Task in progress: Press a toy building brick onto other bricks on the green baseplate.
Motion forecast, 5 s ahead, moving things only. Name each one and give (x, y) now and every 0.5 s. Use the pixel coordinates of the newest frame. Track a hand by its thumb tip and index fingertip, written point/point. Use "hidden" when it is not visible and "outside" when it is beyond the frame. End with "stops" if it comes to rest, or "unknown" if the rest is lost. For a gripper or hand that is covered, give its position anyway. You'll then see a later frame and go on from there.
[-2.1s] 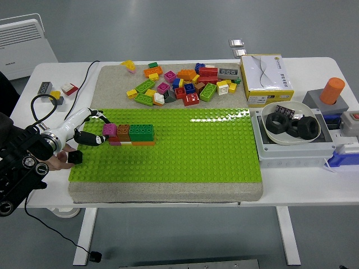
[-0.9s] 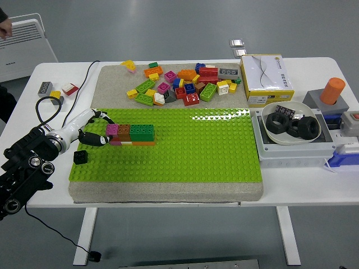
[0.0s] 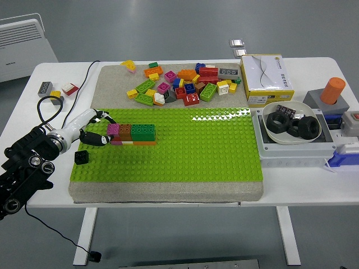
white and black robot hand: (113, 137)/(116, 124) (112, 137)/(114, 124) (112, 137)/(115, 124) (112, 138)/(115, 125) (113, 138)/(116, 125) (113, 137)/(117, 123) (114, 136)/(118, 123) (114, 138)/(118, 122) (119, 142)/(117, 116) (127, 126)/(114, 105) (123, 119)/(112, 118)

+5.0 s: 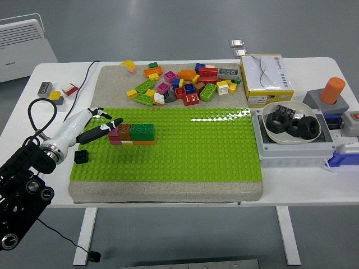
white and black robot hand: (123, 119)/(112, 118) (123, 124)/(113, 124) (124, 127)/(114, 128) (126, 129)/(115, 128) (126, 128)/(115, 127) (122, 119)/(113, 118) (112, 123)/(102, 116) (97, 142)/(84, 125) (85, 156)/(72, 138) (84, 157)/(71, 138) (88, 157)/(75, 138)

